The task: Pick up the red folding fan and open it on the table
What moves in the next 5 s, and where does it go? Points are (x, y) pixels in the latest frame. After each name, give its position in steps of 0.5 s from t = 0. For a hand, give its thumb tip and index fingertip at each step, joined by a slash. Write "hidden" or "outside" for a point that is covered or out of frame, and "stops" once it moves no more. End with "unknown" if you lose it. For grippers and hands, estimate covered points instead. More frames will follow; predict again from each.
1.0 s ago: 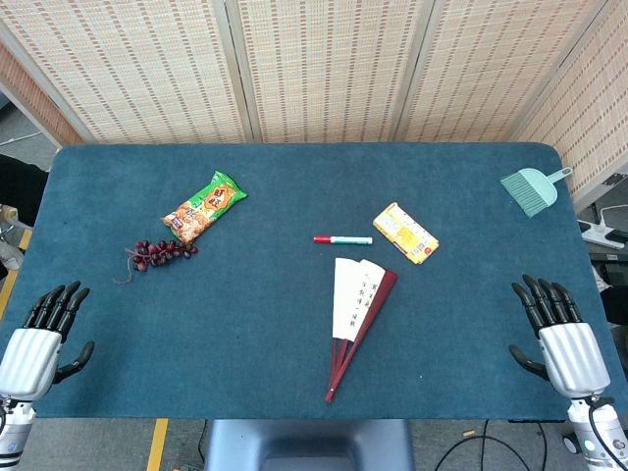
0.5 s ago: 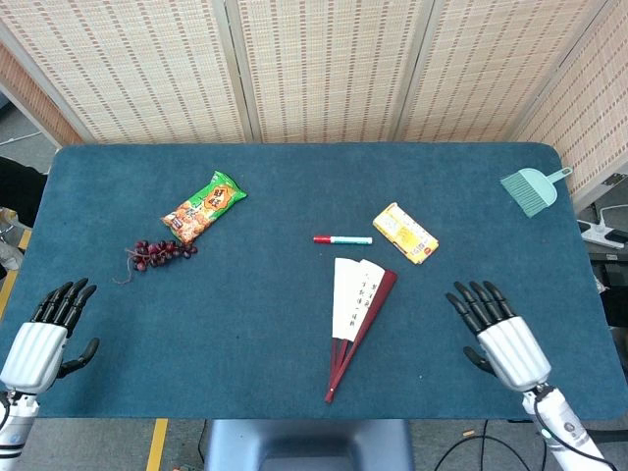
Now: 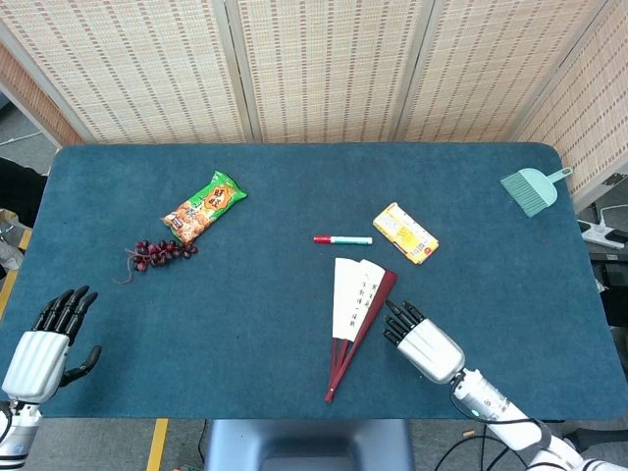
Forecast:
red folding fan with white paper: (356, 312) (356, 312) (356, 312) (354, 313) (351, 323) (321, 311) (278, 305) (257, 304) (249, 296) (246, 294) (249, 290)
left robot hand: (99, 347)/(96, 293) (101, 344)/(98, 290) (100, 341)/(97, 288) (97, 340)/(94, 287) (107, 342)/(106, 288) (143, 342)/(145, 295) (211, 331)/(230, 295) (236, 327)/(248, 283) (248, 324)/(254, 300) (252, 316)/(257, 285) (242, 303)/(240, 265)
right robot hand: (395, 345)/(385, 333) (372, 330)/(364, 318) (364, 329)/(355, 315) (358, 331)/(348, 313) (352, 329)/(341, 313) (338, 305)/(332, 286) (296, 295)/(291, 277) (277, 291)/(272, 274) (270, 286)/(267, 269) (266, 287)/(263, 272) (266, 290)/(263, 277)

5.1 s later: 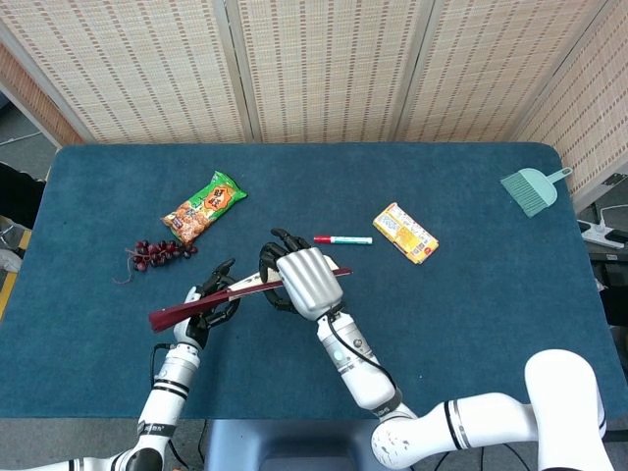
red folding fan with white paper: (250, 288) (247, 285) (253, 281) (261, 268) (245, 267) (240, 271) (245, 275) (271, 298) (272, 307) (253, 310) (242, 317)
left robot hand: (238, 299)/(234, 261) (231, 292)/(234, 262) (223, 287)/(229, 262) (202, 279)/(204, 256) (175, 260)/(173, 242) (162, 251)/(157, 227) (170, 265)/(166, 244) (192, 302)/(185, 268) (196, 328)/(189, 269) (186, 344)/(201, 286) (172, 354)/(192, 301)
right robot hand: (266, 290)/(264, 278) (268, 288)/(267, 276) (273, 282)/(273, 270) (287, 271)/(286, 259) (299, 281)/(297, 265) (301, 298)/(293, 279) (294, 318)/(282, 304) (296, 347)/(285, 331) (320, 353)/(303, 329) (365, 351)/(347, 326) (407, 343)/(383, 312)

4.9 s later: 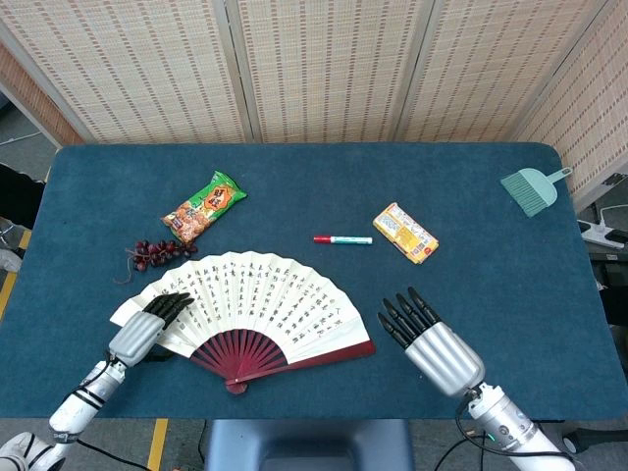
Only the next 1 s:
left robot hand: (175, 353)/(193, 299) (162, 359)/(188, 309) (145, 324)/(153, 293)
right robot hand: (402, 345)/(379, 314) (424, 336)/(399, 304) (432, 334)/(407, 301)

